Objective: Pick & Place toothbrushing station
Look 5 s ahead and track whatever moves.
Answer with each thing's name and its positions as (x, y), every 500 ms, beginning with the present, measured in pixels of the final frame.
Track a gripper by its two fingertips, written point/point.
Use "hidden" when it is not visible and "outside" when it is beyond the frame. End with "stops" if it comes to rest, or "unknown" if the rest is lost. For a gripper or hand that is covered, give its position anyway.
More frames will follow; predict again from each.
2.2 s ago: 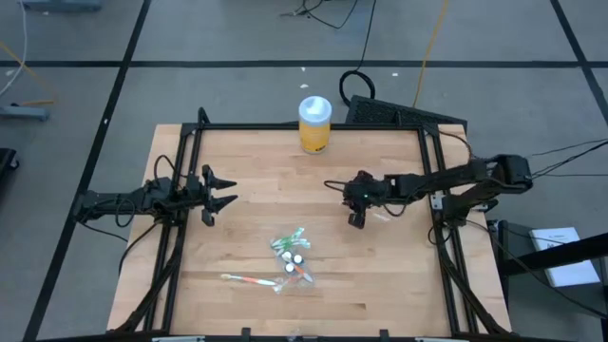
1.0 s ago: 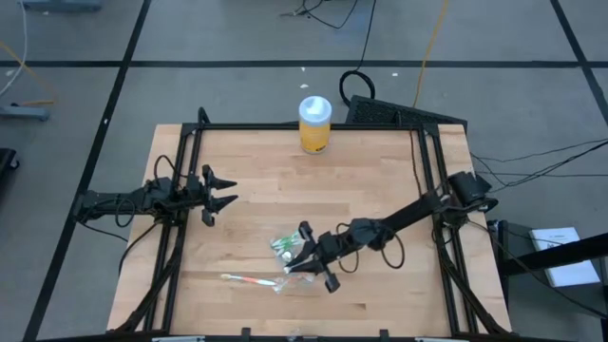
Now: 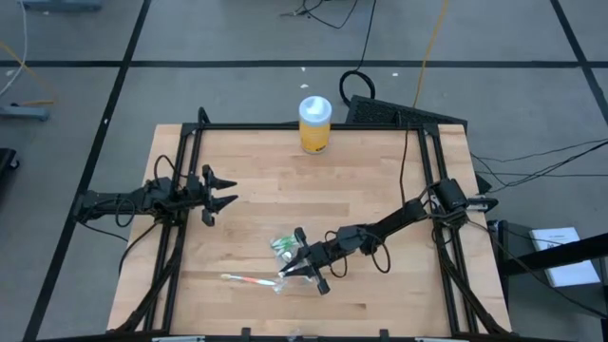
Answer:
robot's left gripper: (237, 183)/(238, 196) (237, 183)/(238, 196) (237, 183)/(238, 196) (237, 183)/(238, 196) (234, 180)/(234, 192) (234, 201)/(227, 213) (244, 247)/(243, 260) (226, 277)/(230, 289) (226, 270)/(227, 284) (227, 270)/(228, 280) (218, 283)/(218, 284)
robot's right gripper: (280, 274)/(280, 272) (281, 276)/(279, 272) (282, 276)/(278, 262) (300, 275)/(295, 260) (342, 254)/(337, 239) (360, 224)/(358, 209) (358, 218)/(357, 204) (360, 224)/(357, 210) stops

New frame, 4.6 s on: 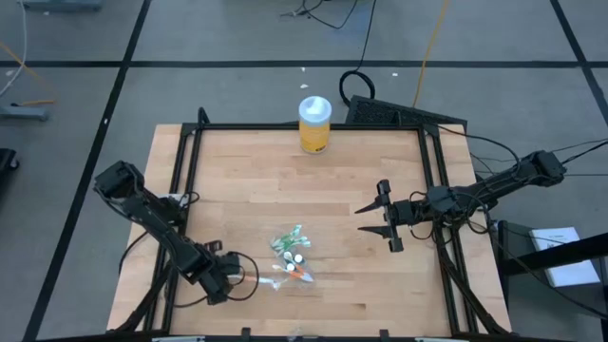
orange and white toothbrush: (248, 278) (241, 274) (242, 259) (272, 232) (304, 221) (310, 207) (311, 203) (311, 203) (315, 201) (327, 196) (338, 187)
robot's left gripper: (226, 272)/(226, 279) (217, 282)/(217, 284) (216, 271)/(216, 273) (248, 245)/(248, 246) (277, 232)/(277, 233) (288, 212)/(289, 214) (287, 208)/(288, 210) (288, 206)/(288, 208) (293, 203)/(293, 206) (312, 190)/(312, 194) (325, 174)/(325, 177)
robot's right gripper: (359, 225)/(357, 211) (359, 225)/(357, 211) (359, 225)/(357, 211) (345, 215)/(345, 201) (331, 211)/(331, 197) (323, 198)/(323, 186) (325, 195)/(325, 190) (325, 200)/(325, 196) (329, 200)/(329, 200) (321, 209)/(321, 208) (329, 187)/(329, 187)

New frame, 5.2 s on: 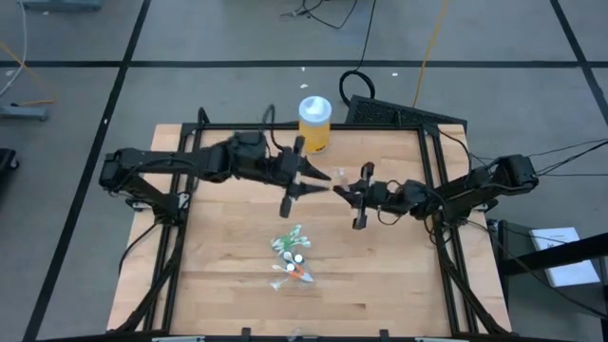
orange and white toothbrush: (343, 182) (346, 185) (348, 188) (350, 189) (348, 188) (341, 198) (340, 197) (340, 197) (340, 197) (339, 203) (330, 236)
robot's left gripper: (331, 176)/(329, 185) (357, 182)/(355, 202) (357, 168)/(355, 189) (356, 173)/(356, 184) (356, 176)/(356, 179) (345, 193)/(345, 194) (345, 193)/(345, 194) (345, 192)/(344, 193) (344, 193)/(344, 194) (332, 174)/(332, 190) (280, 155)/(283, 175)
robot's right gripper: (332, 186)/(332, 186) (339, 191)/(339, 190) (337, 193)/(337, 193) (335, 194)/(335, 194) (328, 198)/(329, 196) (342, 197)/(345, 184) (344, 202)/(345, 188) (331, 204)/(332, 192) (331, 198)/(331, 197) (329, 196)/(329, 195) (327, 234)/(326, 233)

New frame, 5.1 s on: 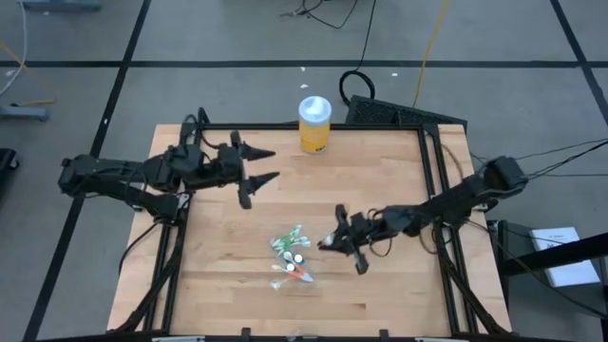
orange and white toothbrush: (328, 242) (306, 265) (303, 266) stops
robot's left gripper: (277, 153)/(280, 172) (274, 150)/(279, 168) (274, 151)/(279, 168) (274, 151)/(279, 169) (275, 152)/(279, 169) (261, 165)/(264, 184) (245, 187)/(245, 204) (246, 200)/(244, 216) (245, 193)/(244, 209) stops
robot's right gripper: (320, 243)/(319, 242) (301, 266)/(300, 265) (298, 270)/(298, 269) (300, 273)/(299, 268) (307, 278)/(302, 262) (375, 244)/(367, 226) (406, 230)/(398, 213) (396, 237)/(388, 221) (385, 213)/(382, 197) (384, 203)/(382, 188) (382, 197)/(382, 184)

